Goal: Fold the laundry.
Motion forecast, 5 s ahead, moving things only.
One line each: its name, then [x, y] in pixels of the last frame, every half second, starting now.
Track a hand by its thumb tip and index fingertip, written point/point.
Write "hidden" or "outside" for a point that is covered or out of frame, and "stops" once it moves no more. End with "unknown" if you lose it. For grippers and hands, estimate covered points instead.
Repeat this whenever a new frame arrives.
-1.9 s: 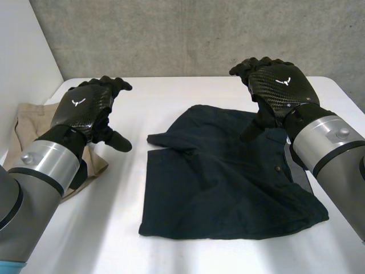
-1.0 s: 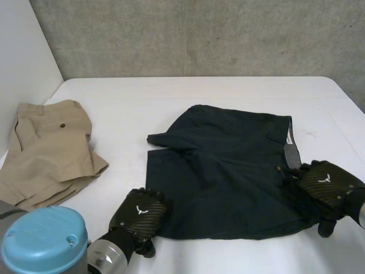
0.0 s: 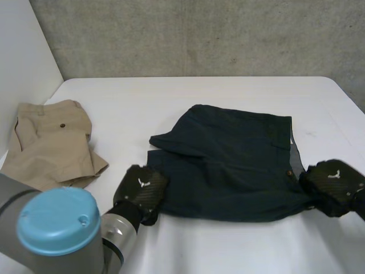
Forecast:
dark navy shorts: [230, 166] [237, 164] [234, 168] [214, 71] [222, 136] [207, 152] [197, 49] [185, 126] [208, 194] [221, 176] [224, 170]
left robot hand: [155, 212]/[165, 188] [140, 178]/[152, 148] [167, 139]/[176, 117] [125, 45]/[130, 20] [119, 132]/[128, 106] [119, 117]/[128, 88] outside [118, 131]/[125, 110] [122, 243]/[130, 224] [161, 142]/[168, 127] [167, 122]/[174, 107]
right robot hand: [317, 207]/[301, 183] [349, 169]/[334, 150] [317, 160]/[303, 137] [334, 39]/[326, 20] [319, 144]/[303, 120] [324, 117]/[304, 92] outside [258, 129]/[245, 107] [308, 233]/[287, 210] [290, 163]/[275, 141] [289, 158]/[269, 130]

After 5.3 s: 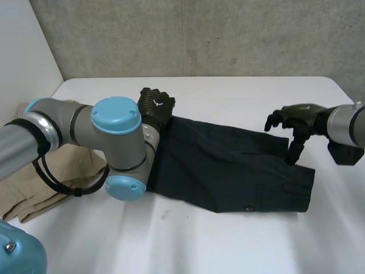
dark navy shorts: [225, 167] [225, 166] [225, 161] [229, 150] [231, 153] [233, 154] [234, 154] [242, 157] [249, 161] [251, 164] [253, 168]
left robot hand: [167, 119]/[173, 103] [167, 116]/[173, 99] [168, 112]/[174, 95] [171, 114]/[177, 96] [173, 132]/[181, 110] [175, 133]/[183, 111] [177, 134]/[185, 113] [182, 138]/[189, 112] [185, 156]/[193, 131] [177, 155]/[186, 121] [165, 147]/[175, 99]
right robot hand: [290, 163]/[266, 130] [284, 172]/[269, 144] [279, 169]/[271, 147] [280, 130]/[271, 110] [281, 136]/[268, 101] [283, 151]/[271, 124] [285, 165]/[275, 147] [296, 173]/[286, 158] [304, 176]/[293, 161] [315, 170]/[303, 154] [334, 158]/[323, 141]

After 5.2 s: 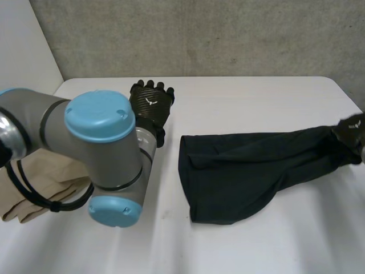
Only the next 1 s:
dark navy shorts: [254, 170] [236, 172] [221, 174]
left robot hand: [160, 144]/[171, 90] [175, 144]/[184, 100] [186, 145]/[195, 108]
right robot hand: [342, 154]/[331, 135] [286, 155]/[271, 126] [242, 157]/[222, 119]

